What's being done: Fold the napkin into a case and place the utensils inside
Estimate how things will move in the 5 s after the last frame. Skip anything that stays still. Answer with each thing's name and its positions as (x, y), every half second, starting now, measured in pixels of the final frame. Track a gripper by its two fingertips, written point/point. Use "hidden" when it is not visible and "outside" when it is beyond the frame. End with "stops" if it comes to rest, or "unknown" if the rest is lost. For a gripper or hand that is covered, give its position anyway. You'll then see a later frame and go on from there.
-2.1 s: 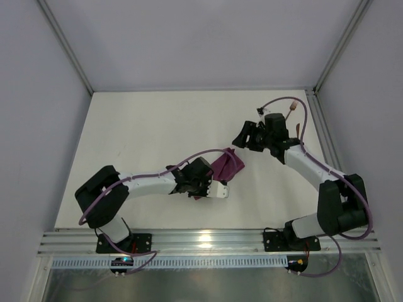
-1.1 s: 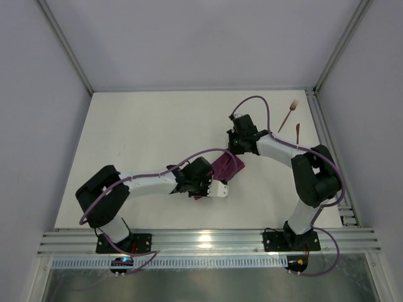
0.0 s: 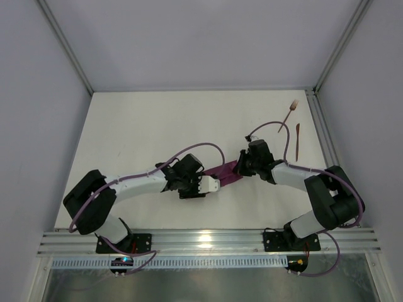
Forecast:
robot's left gripper: (192, 186)/(192, 196) (206, 171)/(207, 186) (208, 175)/(210, 188) (194, 186)/(195, 194) (185, 196)/(185, 198) (198, 182)/(200, 194) (216, 178)/(218, 192) (219, 183)/(220, 187) stops
robot's right gripper: (234, 170)/(234, 170) (232, 169)/(232, 169) (233, 171)/(233, 171) (233, 173)/(233, 173) (233, 174)/(233, 174) (233, 173)/(233, 173) (231, 174)/(231, 174) (231, 174)/(231, 174) (231, 174)/(234, 175) (235, 156)/(243, 157) (228, 166)/(233, 167)

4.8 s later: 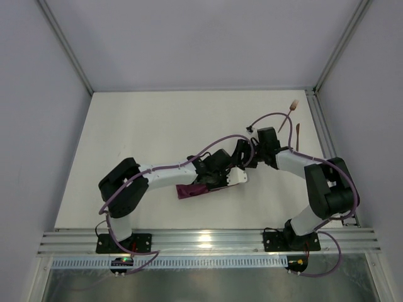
purple cloth napkin: (207, 182) (207, 183) (207, 185) (207, 186) (203, 188) (201, 190) (201, 191) (199, 192) (199, 191) (198, 182) (197, 175)
robot's left gripper: (218, 185)/(218, 185) (216, 180)/(216, 180) (216, 181)/(217, 188) (221, 186)/(222, 187) (214, 196)/(214, 196) (211, 197)/(211, 197) (210, 195)/(210, 197) (204, 199)/(203, 209) (174, 195)/(175, 201) (184, 176)/(186, 181) (191, 179)/(191, 187)
robot's right gripper: (227, 164)/(237, 165) (233, 169)/(233, 169) (234, 176)/(234, 176) (232, 176)/(236, 177) (235, 165)/(241, 163) (221, 174)/(224, 172) (218, 196)/(222, 193) (218, 197)/(223, 194) (215, 197)/(220, 194) (207, 185)/(212, 183) (205, 182)/(210, 181)

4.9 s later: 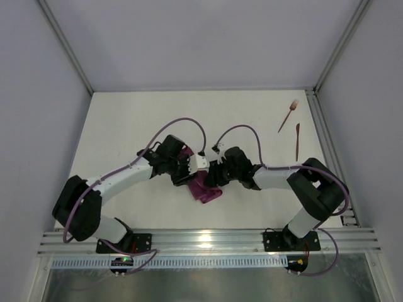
robot's left gripper: (189, 177)/(190, 184) (196, 180)/(196, 190) (200, 180)/(200, 190) (202, 183)/(202, 183) (204, 179)/(204, 179) (206, 179)/(206, 179) (206, 179)/(206, 179) (204, 178)/(204, 178) (200, 172)/(202, 182) (202, 167)/(203, 183) (200, 170)/(201, 179)

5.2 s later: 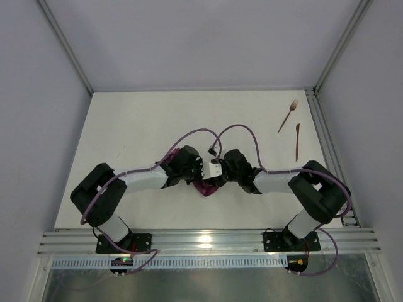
purple cloth napkin: (193, 172) (193, 172) (193, 171) (193, 171) (192, 173) (191, 175) (190, 175) (190, 175) (188, 176) (186, 177) (186, 179)
robot's left gripper: (200, 173)/(200, 174) (202, 168)/(202, 168) (202, 166)/(202, 166) (204, 167)/(204, 168) (200, 171)/(200, 172) (198, 174)/(199, 175) (197, 173)/(198, 176) (191, 174)/(193, 183) (182, 161)/(185, 168) (166, 156)/(173, 160) (170, 166)/(170, 166)
robot's right gripper: (205, 180)/(205, 180) (204, 179)/(208, 176) (205, 181)/(212, 178) (211, 183)/(213, 182) (204, 181)/(212, 180) (201, 180)/(210, 178) (201, 178)/(206, 177) (201, 178)/(205, 177) (201, 181)/(205, 179) (199, 183)/(203, 180) (196, 185)/(201, 182)

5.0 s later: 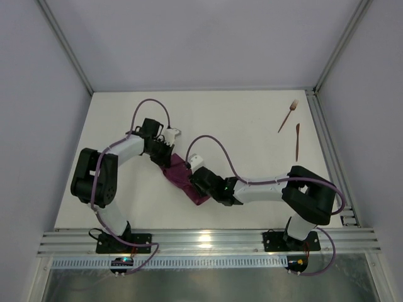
purple cloth napkin: (186, 179) (181, 177) (178, 179) (176, 181) (175, 181) (174, 181) (174, 182) (175, 183) stops
robot's left gripper: (170, 166)/(170, 166) (165, 165)/(165, 165) (165, 164)/(165, 164) (163, 164)/(163, 164) (159, 159)/(166, 161) (170, 167)/(174, 170) (171, 180)/(174, 183) stops
robot's right gripper: (196, 185)/(201, 182) (194, 190)/(199, 185) (193, 193)/(193, 193) (189, 200)/(189, 200) (188, 200)/(188, 199) (187, 199)/(188, 197) (186, 201)/(189, 194) (177, 197)/(183, 185) (196, 180)/(204, 177) (183, 181)/(189, 180) (176, 183)/(180, 183)

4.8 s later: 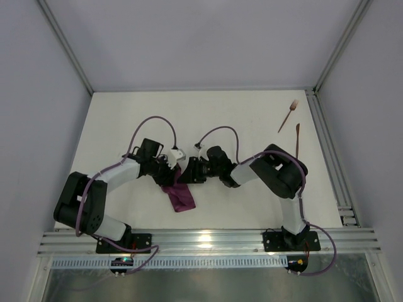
purple cloth napkin: (176, 186) (176, 185) (177, 185) (189, 179) (208, 173) (231, 164) (230, 168) (217, 175) (211, 177) stops
robot's left gripper: (171, 181)/(173, 184) (171, 181)/(173, 184) (171, 181)/(173, 185) (166, 168)/(170, 173) (162, 165)/(166, 171) (160, 165)/(164, 170) (158, 164)/(163, 169) (156, 163)/(161, 168) (155, 159)/(160, 164) (173, 148)/(178, 154) (191, 164)/(195, 169)
robot's right gripper: (178, 182)/(183, 182) (175, 183)/(179, 183) (180, 183)/(180, 183) (192, 179)/(192, 179) (211, 172)/(211, 172) (233, 162)/(233, 162) (233, 165)/(233, 165) (209, 184)/(209, 183) (190, 197)/(194, 188) (219, 184)/(220, 184) (224, 199)/(224, 199)

